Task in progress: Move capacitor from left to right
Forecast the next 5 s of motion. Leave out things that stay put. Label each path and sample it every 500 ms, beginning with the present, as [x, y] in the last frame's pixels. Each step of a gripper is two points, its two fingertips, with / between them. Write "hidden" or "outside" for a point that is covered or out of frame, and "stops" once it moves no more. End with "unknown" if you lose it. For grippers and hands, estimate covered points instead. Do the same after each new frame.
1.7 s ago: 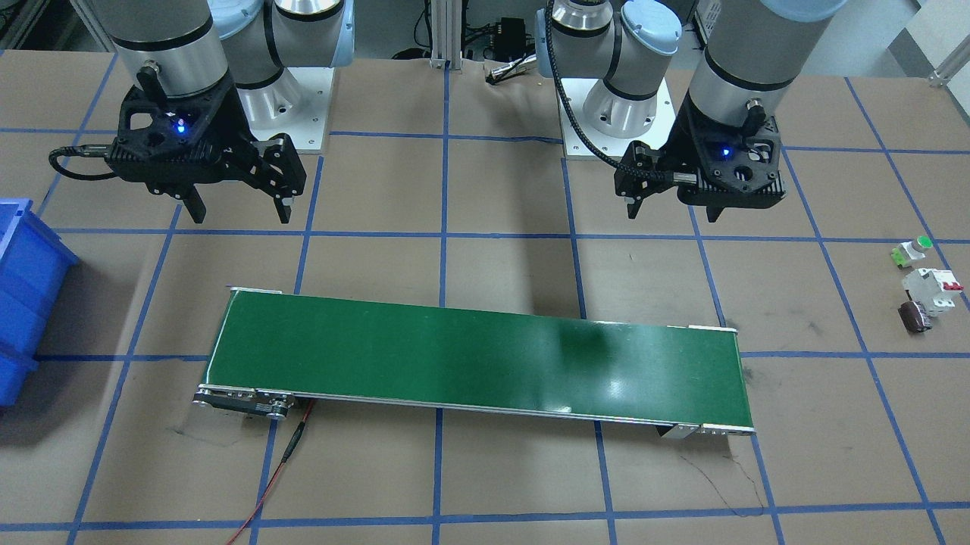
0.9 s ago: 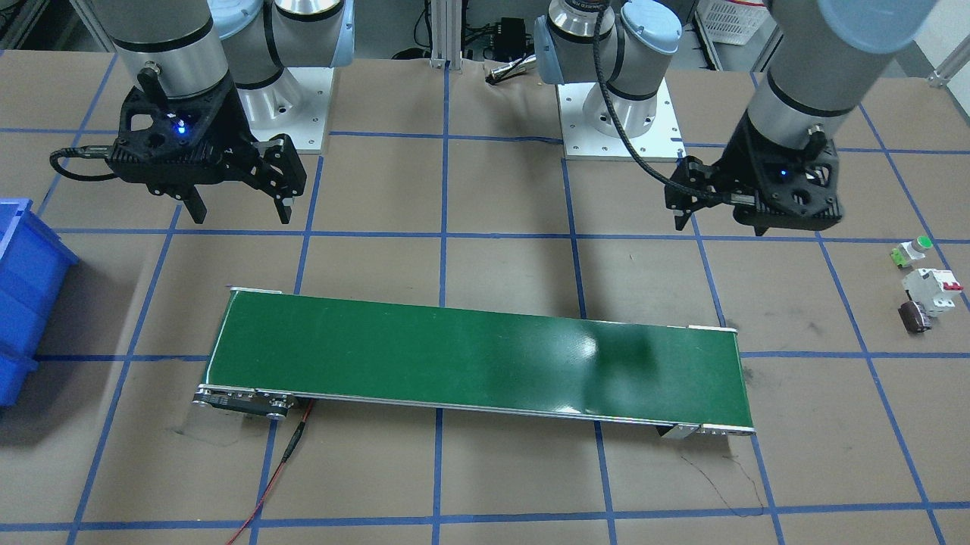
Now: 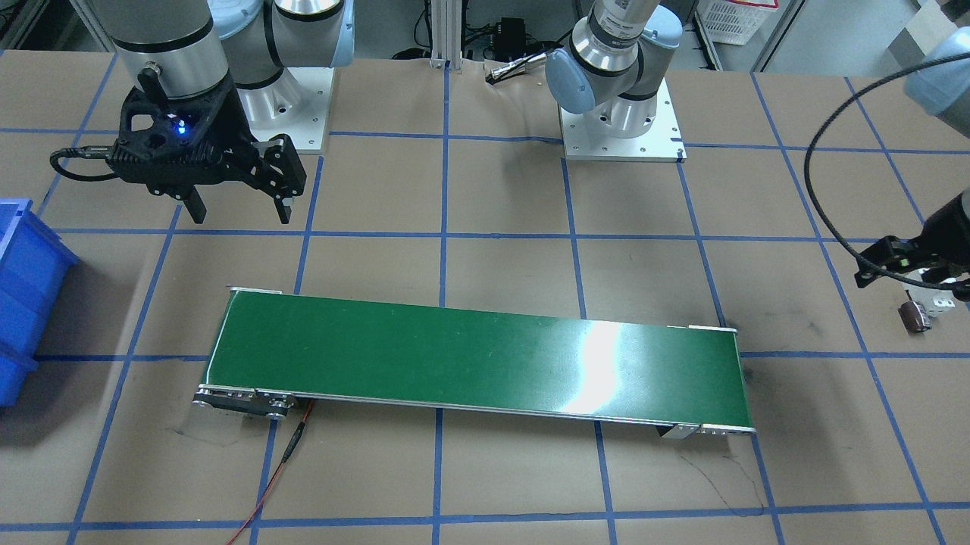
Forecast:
robot's left gripper: [942, 287]/[883, 288] [960, 309]/[904, 311] [938, 311]/[889, 314] [930, 314]/[882, 317] [920, 317]/[879, 318] [926, 312]/[887, 313] [938, 312]/[897, 314] [933, 314]/[896, 317] [928, 315]/[897, 317] [924, 316]/[899, 317] [919, 314]/[903, 315]

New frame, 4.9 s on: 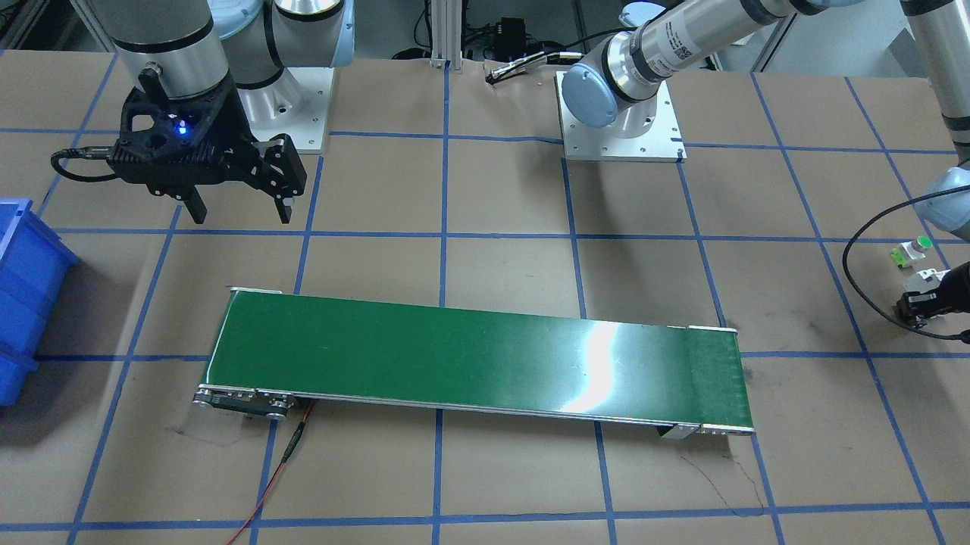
dark cylindrical capacitor: [914, 316] [889, 332] [863, 348] [829, 363] [776, 377] [736, 385] [721, 381] [700, 377] [671, 375] [642, 373] [613, 371]
robot's left gripper: [920, 315]/[903, 316] [921, 315]/[904, 315] [906, 337]/[885, 334] [839, 365]/[816, 358] [766, 383]/[745, 377] [743, 388]/[724, 385] [728, 383]/[710, 383] [742, 362]/[694, 363] [755, 298]/[685, 298] [746, 264]/[677, 267] [743, 261]/[673, 264]
robot's right gripper: [285, 221]/[207, 220] [285, 221]/[207, 220] [285, 220]/[207, 220] [285, 221]/[207, 220] [285, 221]/[207, 220] [285, 221]/[207, 221] [285, 222]/[207, 222] [286, 225]/[207, 229] [287, 267]/[210, 273] [298, 317]/[226, 324] [305, 341]/[236, 347]

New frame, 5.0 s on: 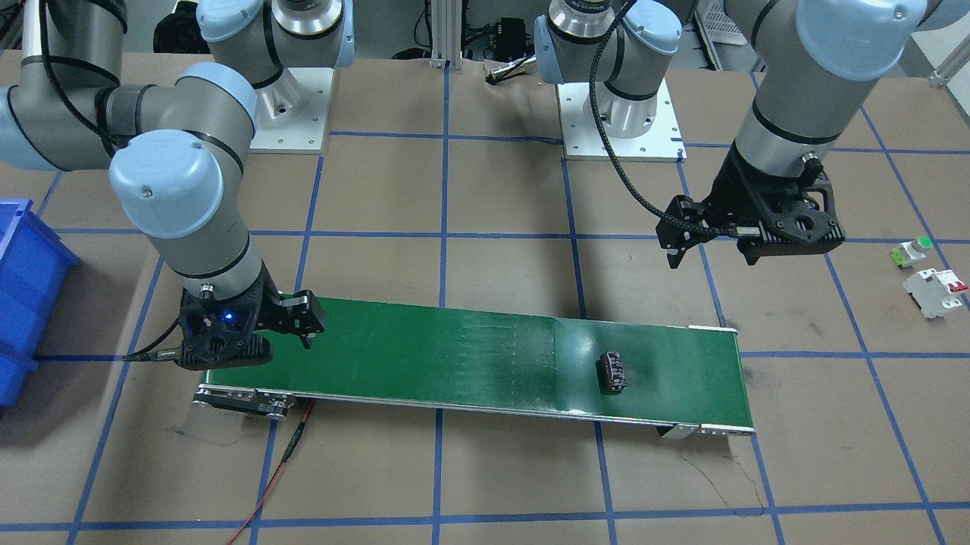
dark cylindrical capacitor: [612, 371] [586, 368] [559, 366] [531, 364] [502, 362] [476, 360] [449, 358] [422, 355] [394, 353] [366, 351] [339, 350]
robot's right gripper: [305, 341]/[236, 348] [322, 346]/[256, 352] [316, 370]/[252, 376] [327, 364]/[266, 371] [323, 339]/[266, 343] [338, 330]/[283, 335] [340, 330]/[285, 334] [340, 331]/[285, 335] [339, 342]/[285, 344] stops

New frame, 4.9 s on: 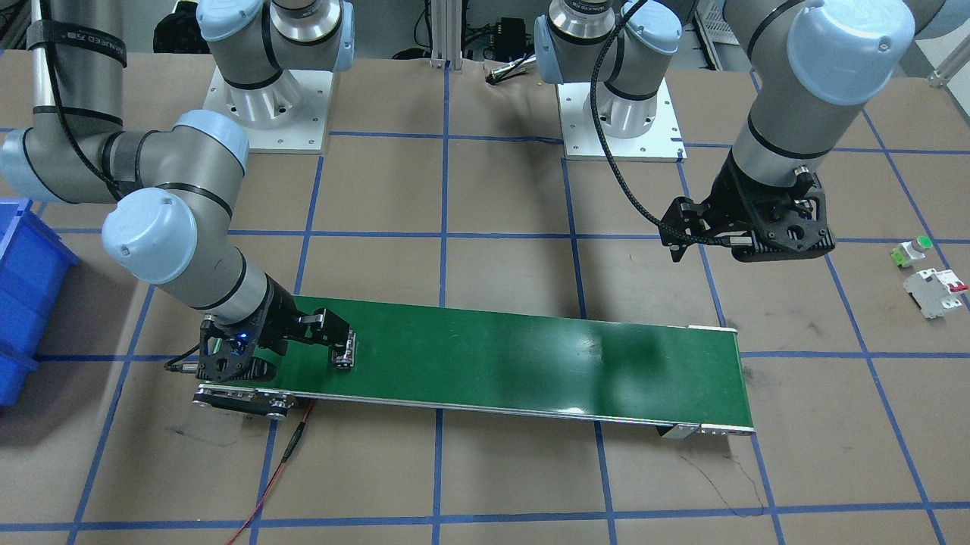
dark cylindrical capacitor: [344, 350] [321, 349] [298, 348] [270, 346] [184, 342] hidden hidden hidden hidden hidden hidden
robot's right gripper: [342, 347]/[287, 348] [323, 350]/[268, 348] [311, 350]/[258, 349] [285, 344]/[263, 345] [225, 350]/[200, 349] [56, 319]/[26, 320] outside outside outside outside [105, 207]/[24, 218]

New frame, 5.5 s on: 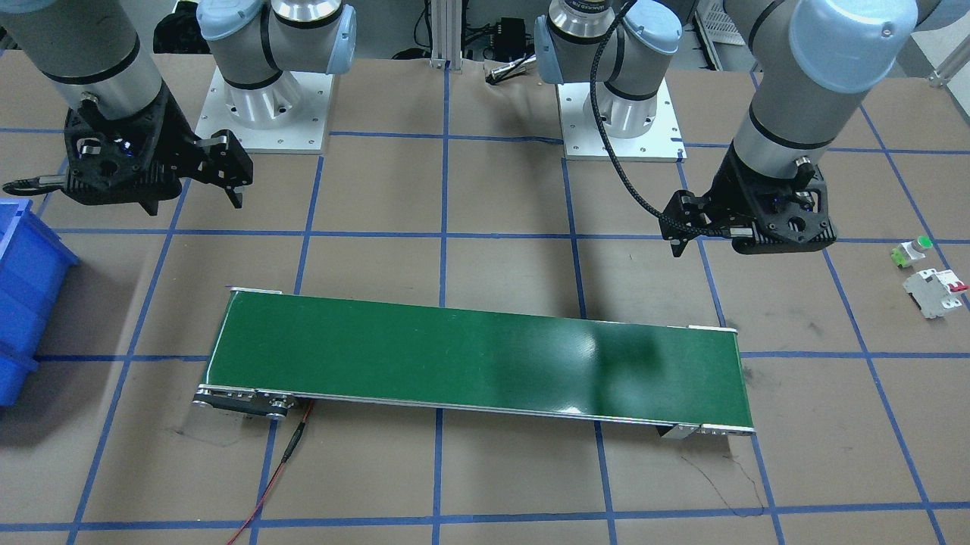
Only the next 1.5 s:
robot's left gripper: [746, 249]/[676, 253] [734, 247]/[664, 249] [708, 246]/[637, 246] [706, 248]/[636, 247]

